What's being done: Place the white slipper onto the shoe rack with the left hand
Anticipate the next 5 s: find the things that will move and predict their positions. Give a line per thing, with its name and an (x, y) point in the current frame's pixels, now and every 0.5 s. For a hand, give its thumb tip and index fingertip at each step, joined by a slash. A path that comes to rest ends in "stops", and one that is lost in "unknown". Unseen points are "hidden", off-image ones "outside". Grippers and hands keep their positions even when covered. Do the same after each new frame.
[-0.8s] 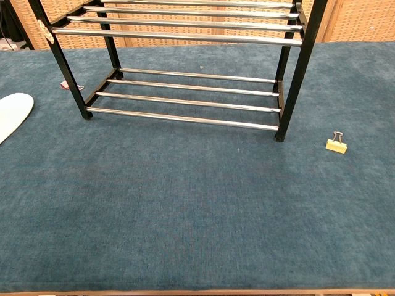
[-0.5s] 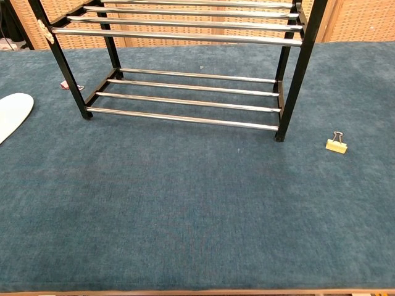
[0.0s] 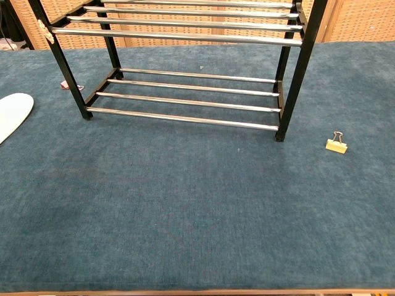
white slipper: (7, 117) (7, 117) (7, 117) (7, 117) (7, 117) (7, 116) (9, 120) (29, 137) (80, 144) (112, 132) (120, 128)
left robot hand: outside outside outside (0, 102)/(8, 73) (0, 103)/(5, 85) (0, 104)/(3, 96) outside (16, 120)/(20, 110) (69, 121)/(79, 110) (112, 108)/(118, 100) (126, 101)/(130, 94)

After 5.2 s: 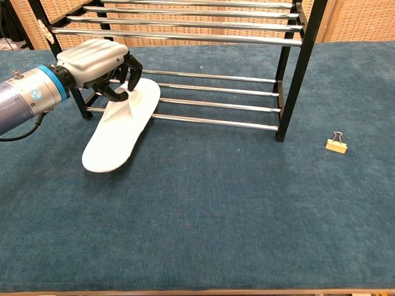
white slipper: (122, 125) (123, 116) (128, 107) (145, 101) (155, 96) (152, 98) (149, 98) stops
left robot hand: (127, 96)/(130, 90) (132, 89)/(133, 83) (142, 82)/(138, 77) (154, 75)/(147, 72) (161, 70)/(154, 66) (160, 74)/(158, 68) (156, 86)/(173, 66) (151, 93)/(171, 64) (147, 100)/(171, 67) (145, 110)/(173, 75) (142, 123)/(176, 84)

